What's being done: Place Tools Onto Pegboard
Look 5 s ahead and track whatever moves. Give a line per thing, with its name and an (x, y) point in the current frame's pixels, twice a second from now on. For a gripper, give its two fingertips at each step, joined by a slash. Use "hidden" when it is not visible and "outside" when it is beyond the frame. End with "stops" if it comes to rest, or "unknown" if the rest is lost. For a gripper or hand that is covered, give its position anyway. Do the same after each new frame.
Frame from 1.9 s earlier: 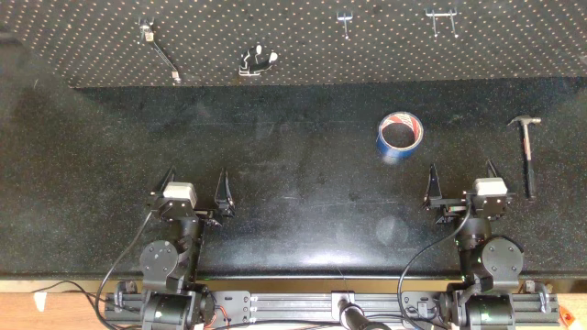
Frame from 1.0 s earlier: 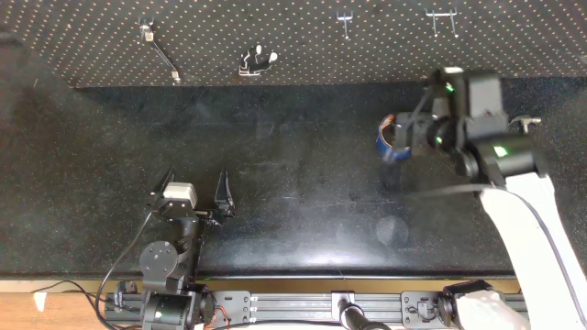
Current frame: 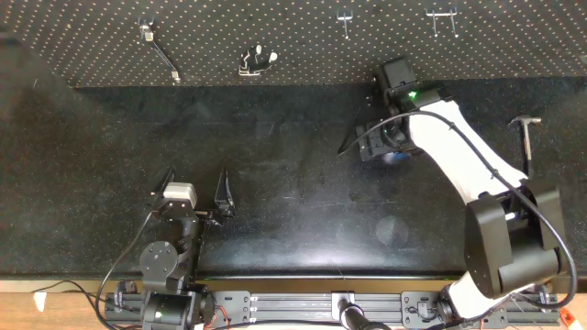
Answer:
blue tape roll: (400, 136) (400, 137) (372, 95) (368, 76) (363, 57) (356, 40) (345, 37) stops
right gripper: (365, 151)/(403, 137) (379, 144)/(385, 141) (354, 105)/(360, 102) (349, 87)/(355, 84) (344, 69)/(350, 66) (336, 55)/(343, 52) (327, 52)/(334, 50) (324, 54)/(337, 49) (333, 75)/(356, 66) (364, 118)/(390, 110) (425, 157)/(455, 155)

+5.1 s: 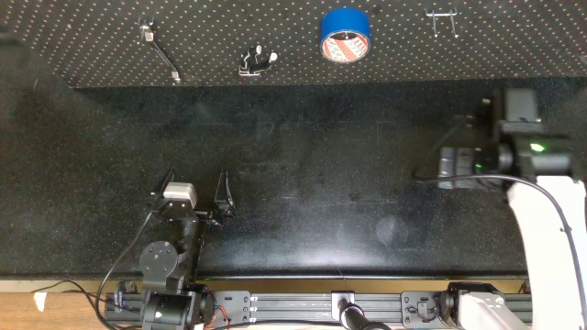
claw hammer with black grip: hidden (527, 156) (527, 156) (527, 156) (527, 156) (527, 156) (526, 137) (524, 114) (522, 91) (472, 62) (450, 60)
right gripper: (447, 164)/(477, 164) (491, 175)/(522, 179) (506, 169)/(538, 171) (510, 167)/(539, 168) (515, 166)/(539, 166) (524, 165)/(535, 164) (522, 150)/(530, 150) (517, 131)/(526, 132) (513, 112)/(521, 114) (468, 86)/(476, 86) (447, 86)/(455, 86)

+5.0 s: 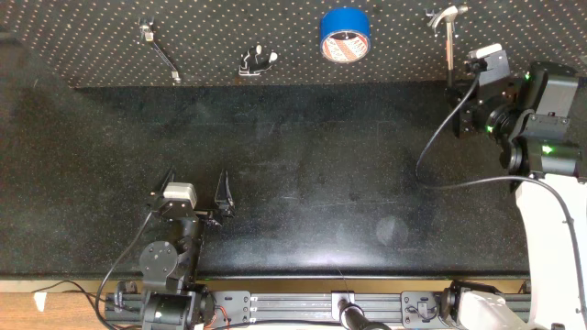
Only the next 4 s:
claw hammer with black grip: (450, 60) (443, 60) (444, 57) (441, 46) (439, 39) stops
right gripper: (447, 86)/(455, 86) (441, 84)/(449, 84) (441, 81)/(449, 81) (433, 98)/(460, 96) (423, 129)/(466, 123) (417, 162)/(468, 150) (416, 171)/(468, 154) stops

